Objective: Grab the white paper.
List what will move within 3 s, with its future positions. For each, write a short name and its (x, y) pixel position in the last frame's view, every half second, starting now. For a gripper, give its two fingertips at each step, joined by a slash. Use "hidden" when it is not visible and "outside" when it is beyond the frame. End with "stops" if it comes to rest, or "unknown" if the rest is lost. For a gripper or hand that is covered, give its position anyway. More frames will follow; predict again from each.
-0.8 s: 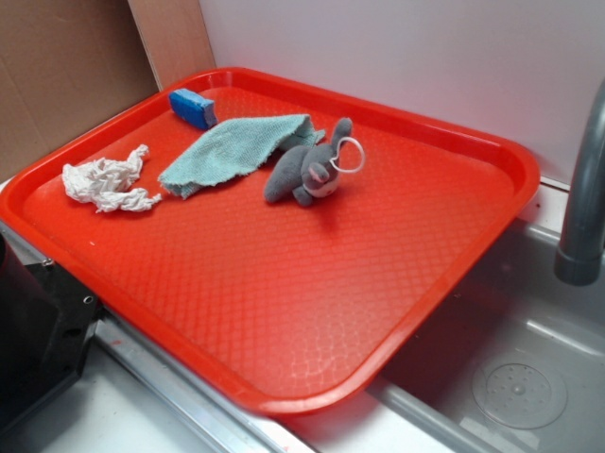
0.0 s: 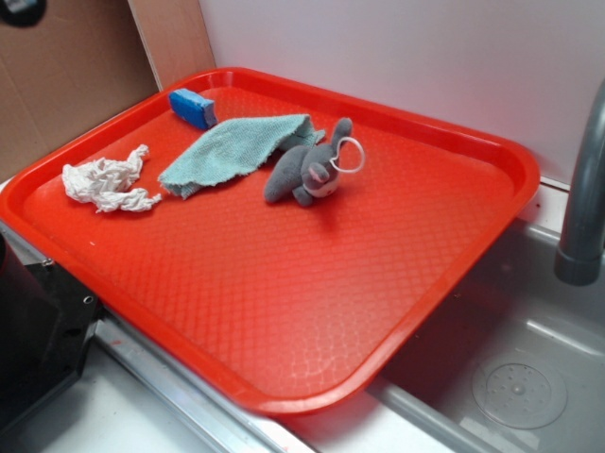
crumpled white paper: (107, 183) (107, 183) (107, 183) (105, 180) (97, 162) (88, 144) (79, 126)
robot's right gripper: outside/(43, 32) (14, 87)/(65, 94) (59, 148)/(110, 156) (99, 171)/(141, 187) (116, 176)/(135, 186) (111, 170)/(122, 175) (94, 109)/(107, 114)

